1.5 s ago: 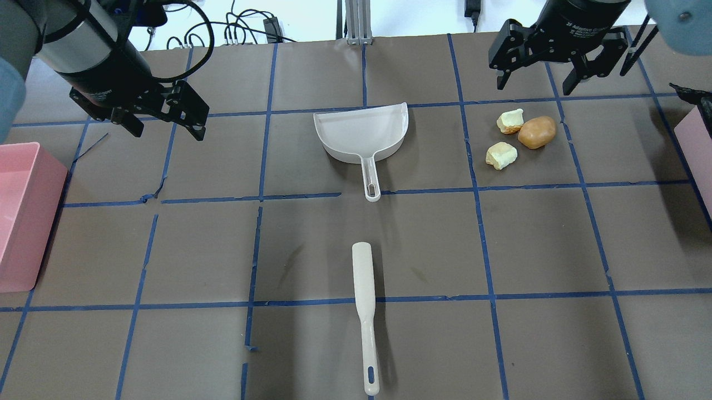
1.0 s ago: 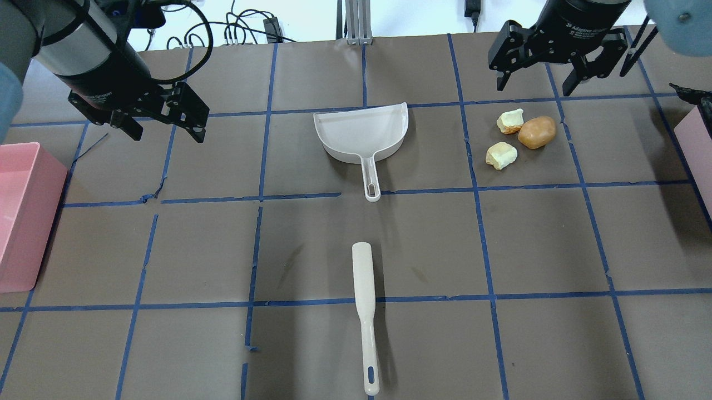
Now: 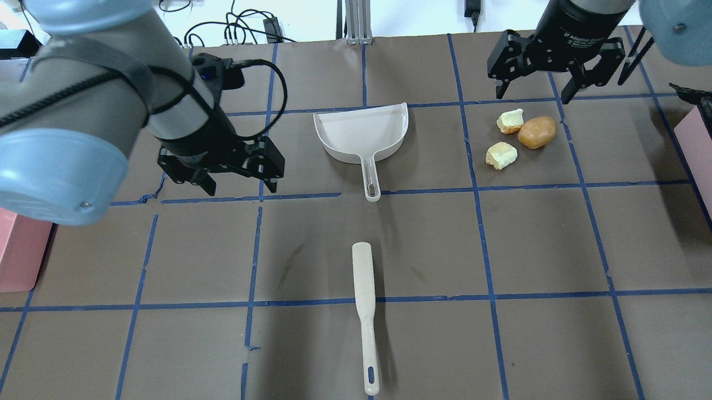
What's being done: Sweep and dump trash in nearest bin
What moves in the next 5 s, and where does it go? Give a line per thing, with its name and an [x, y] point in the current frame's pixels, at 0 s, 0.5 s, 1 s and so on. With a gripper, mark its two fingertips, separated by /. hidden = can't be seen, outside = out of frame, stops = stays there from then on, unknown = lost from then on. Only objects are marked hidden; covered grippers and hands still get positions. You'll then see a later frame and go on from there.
robot's left gripper: [217, 191]/[273, 188] [285, 253]/[337, 253] [321, 295]/[372, 297] [347, 319]/[397, 321] [350, 333]/[398, 337] [353, 351]/[401, 354] [352, 354]/[401, 358] [352, 353]/[397, 357] [363, 351]/[380, 353] [365, 340]/[379, 341] [358, 343]/[374, 344]
robot's right gripper: [500, 95]/[559, 101] [501, 97]/[561, 103] [502, 98]/[562, 103] [501, 94]/[561, 100] [498, 93]/[558, 100] [498, 94]/[558, 100] [497, 93]/[557, 100] [496, 95]/[555, 102] [496, 96]/[555, 102] [495, 96]/[554, 102] [458, 110]/[513, 112]

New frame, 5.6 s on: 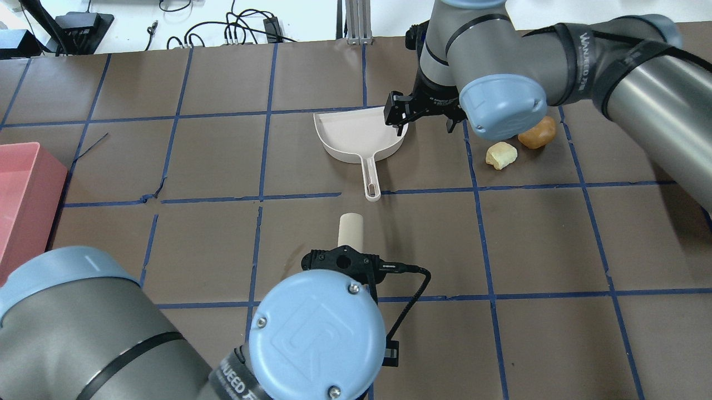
white hand brush: [349, 302] [298, 266] [246, 231] [198, 202] [177, 195] [175, 192] [178, 193] [183, 192] [198, 185] [255, 158] [325, 137]
white dustpan: [363, 140] [363, 140] [363, 140] [363, 140] [363, 140] [362, 140] [362, 134] [387, 113] [454, 89] [543, 92] [597, 103]
robot's left gripper: [335, 352]/[353, 353] [293, 314]/[310, 317] [229, 263]/[246, 267] [173, 238]/[189, 240] [152, 228]/[168, 230] [151, 227]/[168, 229] [154, 228]/[170, 230] [159, 228]/[175, 230] [172, 224]/[188, 224] [237, 194]/[252, 195] [335, 155]/[349, 155]
robot's right gripper: [400, 132]/[447, 130] [380, 137]/[423, 137] [352, 160]/[393, 157] [347, 181]/[387, 176] [352, 183]/[390, 179] [361, 181]/[382, 179] [365, 177]/[379, 176] [394, 151]/[408, 149] [491, 118]/[504, 112] [604, 115]/[614, 107] [699, 124]/[704, 114]

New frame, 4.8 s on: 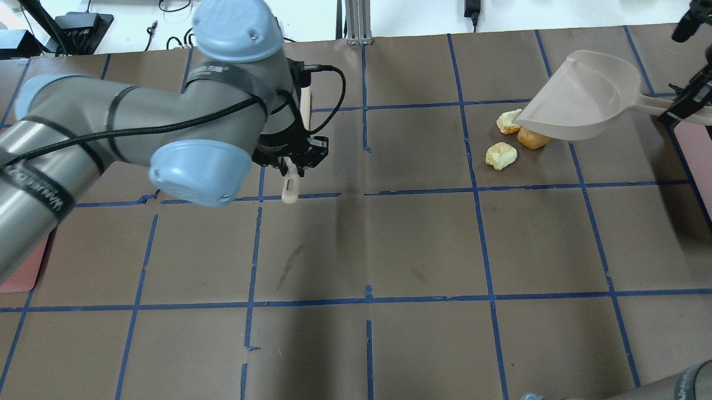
white hand brush: [298, 139] [357, 135] [415, 132] [462, 131] [480, 139] [504, 149] [521, 147] [546, 146] [569, 141] [551, 143] [532, 145]
white dustpan: [592, 98] [602, 108] [613, 119] [618, 127] [608, 128] [600, 129] [594, 129] [587, 129] [582, 131] stops
robot's left gripper: [287, 172]/[301, 172] [384, 147]/[397, 147] [426, 147]/[438, 146] [460, 158]/[472, 157] [477, 169]/[489, 169] [500, 189]/[512, 189] [517, 184]/[530, 184] [542, 186]/[555, 186] [567, 180]/[581, 181] [580, 177]/[595, 178] [534, 172]/[548, 174]
robot's right gripper: [662, 122]/[669, 113] outside outside [695, 113]/[690, 102] [682, 114]/[676, 103] [673, 119]/[667, 108] [666, 121]/[661, 110] [659, 124]/[655, 113] [651, 126]/[647, 116] stops

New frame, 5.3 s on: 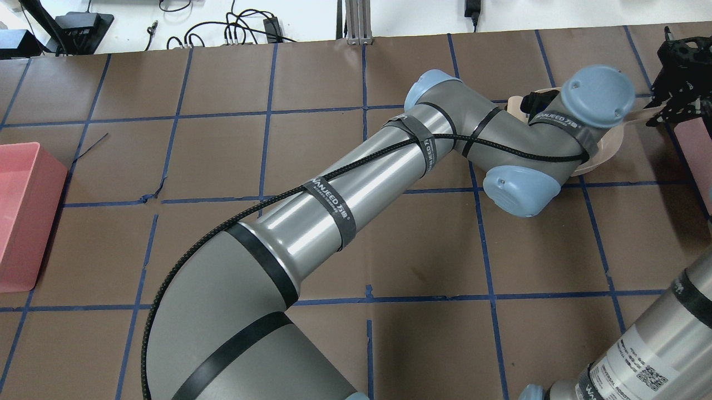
white hand brush: [521, 146] [510, 153] [528, 153] [556, 147] [578, 140] [581, 139] [534, 134] [436, 132] [375, 165] [370, 208] [366, 252]
white dustpan: [582, 131] [582, 131] [582, 131] [582, 130] [581, 128] [581, 127] [581, 121] [588, 98] [594, 76] hidden hidden
brown potato: hidden hidden hidden [577, 133] [586, 131] hidden hidden [591, 109] [606, 93] hidden hidden
pale bread chunk: hidden hidden hidden hidden hidden hidden hidden [570, 125] [584, 106] hidden hidden
robot's left gripper: [508, 179]/[521, 181] [499, 189]/[511, 191] [519, 189]/[531, 191] [546, 187]/[559, 188] [575, 177]/[589, 178] [582, 177]/[597, 179] [522, 168]/[535, 173] [415, 159]/[429, 164] [334, 208]/[348, 212] [318, 263]/[333, 263] [349, 298]/[364, 297]
robot's right gripper: [649, 127]/[644, 116] [649, 126]/[645, 115] [649, 126]/[644, 115] [648, 125]/[644, 114] [646, 124]/[642, 114] [643, 124]/[639, 113] [643, 122]/[639, 111] [650, 118]/[647, 106] [689, 109]/[688, 97] outside outside

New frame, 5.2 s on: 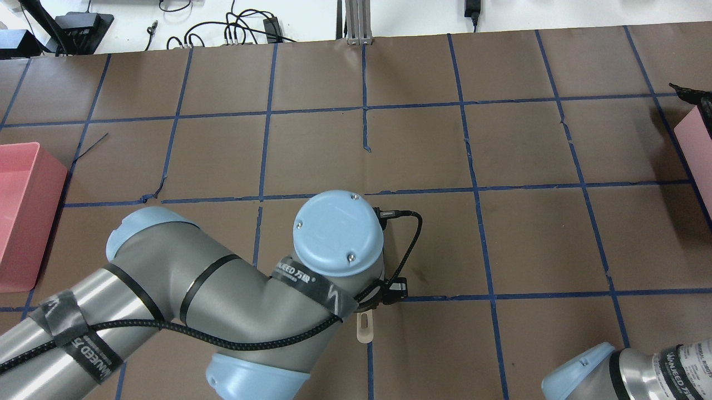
white hand brush: [365, 268] [369, 280] [364, 297] [362, 308] [364, 311] [363, 323] [360, 327] [360, 330] stops
white dustpan: hidden hidden hidden hidden hidden hidden [665, 100] [590, 87] [523, 76] [474, 75] [442, 80]
robot's left gripper: [357, 304]/[372, 303] [357, 312]/[372, 313] [353, 328]/[368, 328] [354, 335]/[369, 335] [356, 337]/[370, 337] [354, 353]/[368, 353] [351, 361]/[366, 360] [352, 366]/[367, 366] [354, 373]/[368, 374] stops
robot's right gripper: outside outside outside outside outside outside outside [646, 126]/[658, 119] [557, 114]/[570, 110] [498, 112]/[511, 110] [460, 115]/[474, 113]

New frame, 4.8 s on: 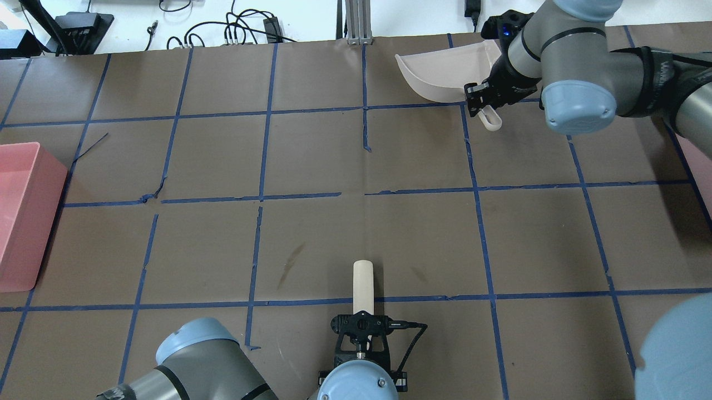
white dustpan: [451, 77] [432, 83] [413, 90] [395, 102] [384, 111] [373, 121] [366, 131] [366, 139] stops
robot's left gripper: [357, 376]/[371, 376] [358, 373]/[374, 373] [348, 369]/[390, 371] [353, 351]/[406, 355] [318, 307]/[370, 321] [240, 250]/[292, 261] [145, 177]/[204, 183] [116, 149]/[176, 153] [125, 155]/[184, 158] [145, 155]/[201, 159] [161, 162]/[217, 167]
robot's right gripper: [472, 113]/[486, 112] [455, 118]/[468, 116] [437, 124]/[451, 122] [405, 140]/[419, 138] [394, 145]/[408, 145] [379, 153]/[394, 153] [368, 172]/[382, 171] [368, 174]/[383, 172] [369, 175]/[383, 174] [363, 177]/[388, 175] [365, 160]/[397, 159]

